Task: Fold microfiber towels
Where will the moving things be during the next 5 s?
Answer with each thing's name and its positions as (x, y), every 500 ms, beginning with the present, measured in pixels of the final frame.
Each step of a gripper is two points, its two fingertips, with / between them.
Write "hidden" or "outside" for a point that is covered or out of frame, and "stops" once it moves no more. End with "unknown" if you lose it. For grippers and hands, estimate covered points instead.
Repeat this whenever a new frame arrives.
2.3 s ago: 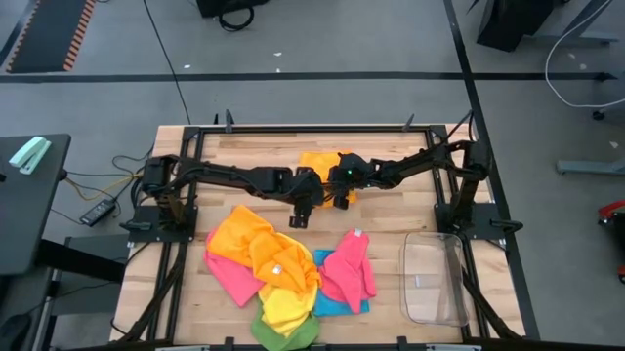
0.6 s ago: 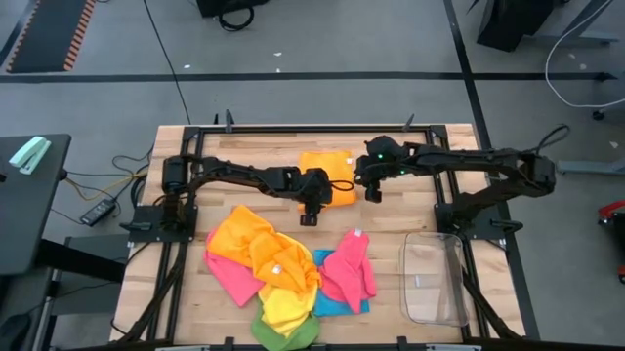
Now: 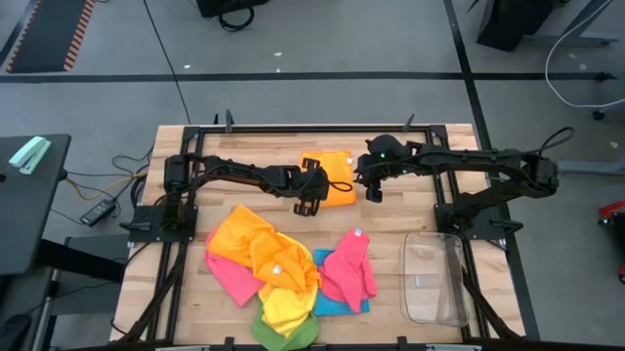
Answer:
robot's left gripper: (318, 182)/(316, 188) (317, 174)/(316, 179) (318, 178)/(317, 181) (308, 192)/(307, 195) (307, 187)/(306, 189) (309, 190)/(307, 193) (316, 185)/(314, 189) (319, 194)/(318, 197) (315, 196)/(315, 198) stops
robot's right gripper: (353, 182)/(354, 173) (351, 195)/(351, 187) (343, 188)/(344, 180) (346, 192)/(348, 185) (347, 202)/(348, 194) (348, 198)/(349, 189) (351, 175)/(357, 166) (356, 163)/(364, 157) (356, 163)/(364, 157) (355, 166)/(359, 163) (354, 166)/(354, 166)

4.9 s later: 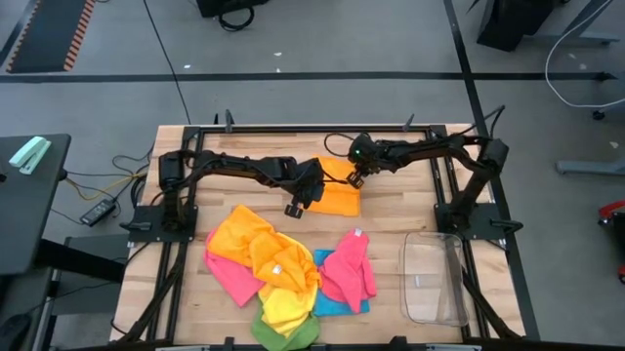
orange microfiber towel: (332, 185) (330, 189) (328, 194) (327, 196) stops
robot's left gripper: (313, 195)/(313, 197) (310, 183)/(310, 186) (303, 185)/(303, 189) (306, 182)/(306, 187) (309, 173)/(306, 185) (310, 168)/(308, 179) (313, 169)/(310, 181) (313, 174)/(311, 180) (311, 180)/(311, 181) (310, 177)/(310, 179) (310, 187)/(309, 190)
robot's right gripper: (357, 167)/(357, 167) (347, 175)/(347, 175) (344, 195)/(344, 195) (344, 199)/(344, 199) (344, 199)/(344, 199) (343, 199)/(343, 199) (343, 200)/(343, 200) (343, 200)/(343, 200) (344, 199)/(344, 198) (347, 193)/(346, 192) (349, 202)/(348, 202)

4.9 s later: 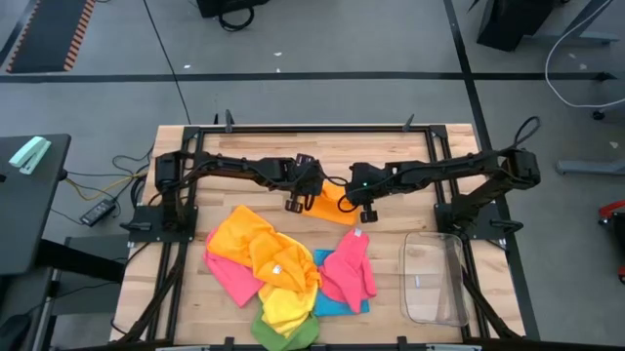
robot's left gripper: (309, 185)/(309, 186) (311, 195)/(310, 196) (308, 203)/(308, 205) (305, 208)/(304, 210) (306, 213)/(305, 219) (315, 205)/(313, 212) (302, 209)/(301, 214) stops
robot's right gripper: (348, 199)/(348, 198) (351, 209)/(351, 208) (349, 216)/(349, 216) (350, 220)/(350, 219) (354, 225)/(351, 218) (358, 221)/(356, 213) (352, 217)/(350, 208) (348, 225)/(346, 218) (350, 220)/(349, 218) (347, 220)/(347, 218) (357, 221)/(353, 212)

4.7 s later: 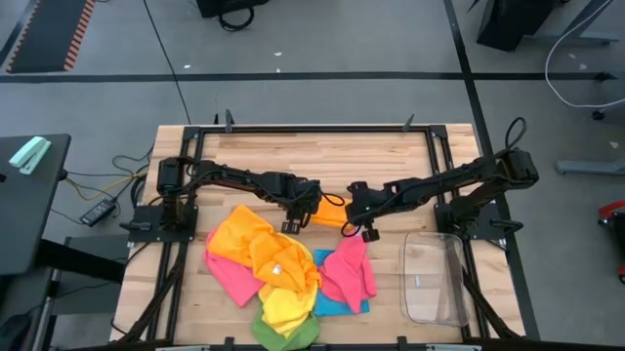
robot's right gripper: (348, 220)/(348, 216) (356, 222)/(352, 213) (355, 222)/(352, 215) (350, 220)/(348, 215) (349, 217)/(348, 215) (345, 217)/(345, 217) (346, 227)/(346, 227) (343, 236)/(342, 235) (345, 235)/(343, 230) (351, 217)/(350, 209) (345, 204)/(345, 196)

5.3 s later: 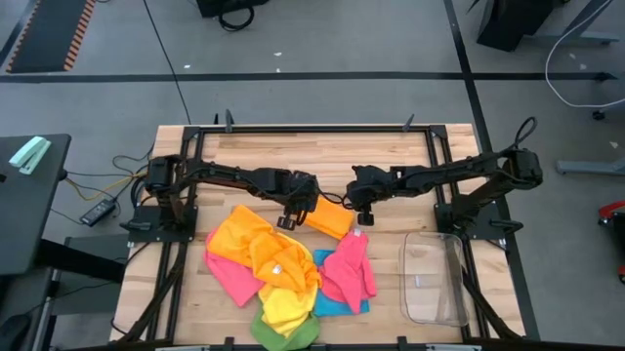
orange microfiber towel: (325, 215) (323, 214) (321, 194) (321, 187) (321, 186) (321, 186) (321, 187) (321, 188) stops
robot's left gripper: (305, 203)/(304, 207) (308, 206)/(307, 208) (302, 188)/(302, 189) (302, 190)/(302, 192) (301, 187)/(294, 195) (298, 188)/(291, 196) (302, 212)/(298, 219) (308, 205)/(305, 211) (303, 202)/(293, 212) (299, 199)/(293, 206) (297, 208)/(297, 209)

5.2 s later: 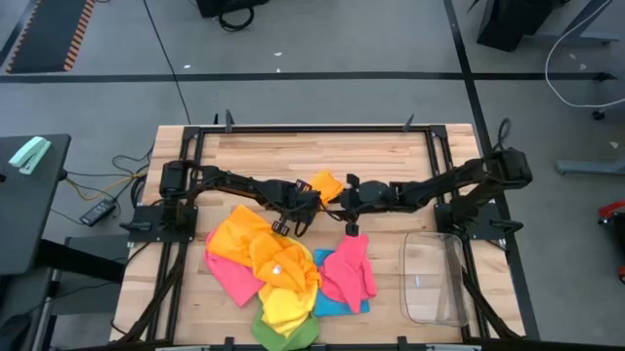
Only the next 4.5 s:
orange microfiber towel: (319, 193) (321, 200) (322, 203) (323, 204) (325, 205) (326, 205) (327, 205) (329, 205) (332, 207) (334, 207)
robot's left gripper: (298, 212)/(298, 213) (302, 216)/(301, 217) (310, 210)/(309, 212) (311, 209)/(310, 211) (311, 210)/(310, 212) (313, 211)/(311, 213) (321, 209)/(319, 211) (324, 203)/(322, 206) (328, 205)/(326, 207) (330, 202)/(325, 209)

